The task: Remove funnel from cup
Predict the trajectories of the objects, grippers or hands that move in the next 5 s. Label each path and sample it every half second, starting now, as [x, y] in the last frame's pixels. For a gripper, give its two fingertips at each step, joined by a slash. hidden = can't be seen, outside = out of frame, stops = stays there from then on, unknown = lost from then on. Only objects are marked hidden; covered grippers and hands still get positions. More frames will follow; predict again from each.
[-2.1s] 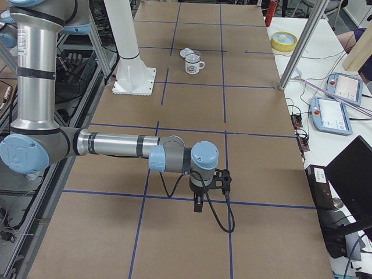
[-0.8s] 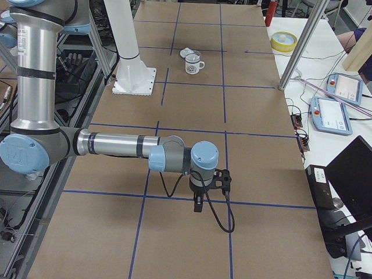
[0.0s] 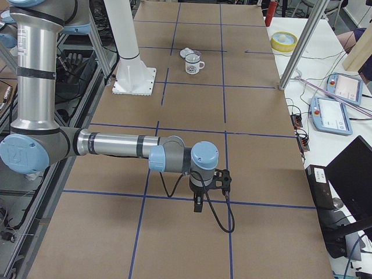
clear glass funnel: [194, 56] [194, 56] [194, 56] [194, 56] [194, 56] [194, 56] [194, 56] [197, 50] [201, 43] [205, 37] [221, 42]
robot's left gripper: outside [211, 2]/[213, 6] [208, 16]/[212, 20] [204, 35]/[211, 40] [198, 50]/[207, 55] [194, 58]/[203, 64] [194, 62]/[199, 65] [196, 63]/[197, 63] [200, 49]/[200, 49] [213, 39]/[213, 39] [232, 40]/[232, 40]

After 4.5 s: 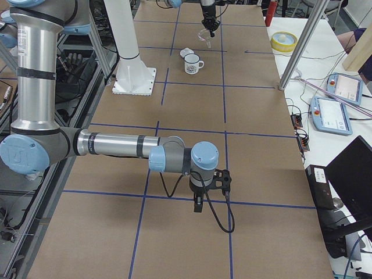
clear glass funnel: [205, 37] [220, 42] [235, 47] [234, 51] [234, 55] [233, 58] stops
robot's left gripper: [212, 39]/[213, 39] [231, 40]/[232, 40] [240, 45]/[241, 45] [240, 49]/[241, 49] [238, 53]/[238, 53] [236, 55]/[237, 55] [234, 57]/[235, 57] [227, 55]/[234, 51] [214, 51]/[222, 49] [203, 46]/[210, 49] [191, 48]/[198, 53]

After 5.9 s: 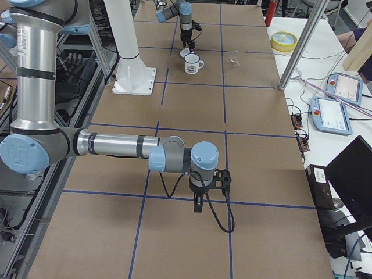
robot's left gripper: [184, 49]/[190, 54] [184, 51]/[188, 55] [186, 49]/[188, 51] [186, 41]/[189, 43] [187, 47]/[190, 49] [189, 52]/[192, 54] stops

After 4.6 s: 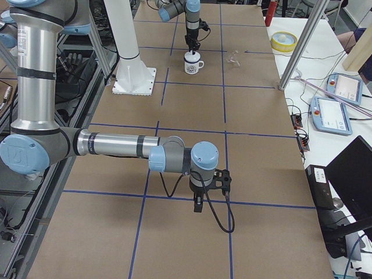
robot's left gripper: [190, 54]/[193, 56] [189, 53]/[194, 57] [189, 49]/[196, 56] [203, 35]/[207, 41] [213, 12]/[213, 18] outside/[217, 2] outside outside outside outside outside

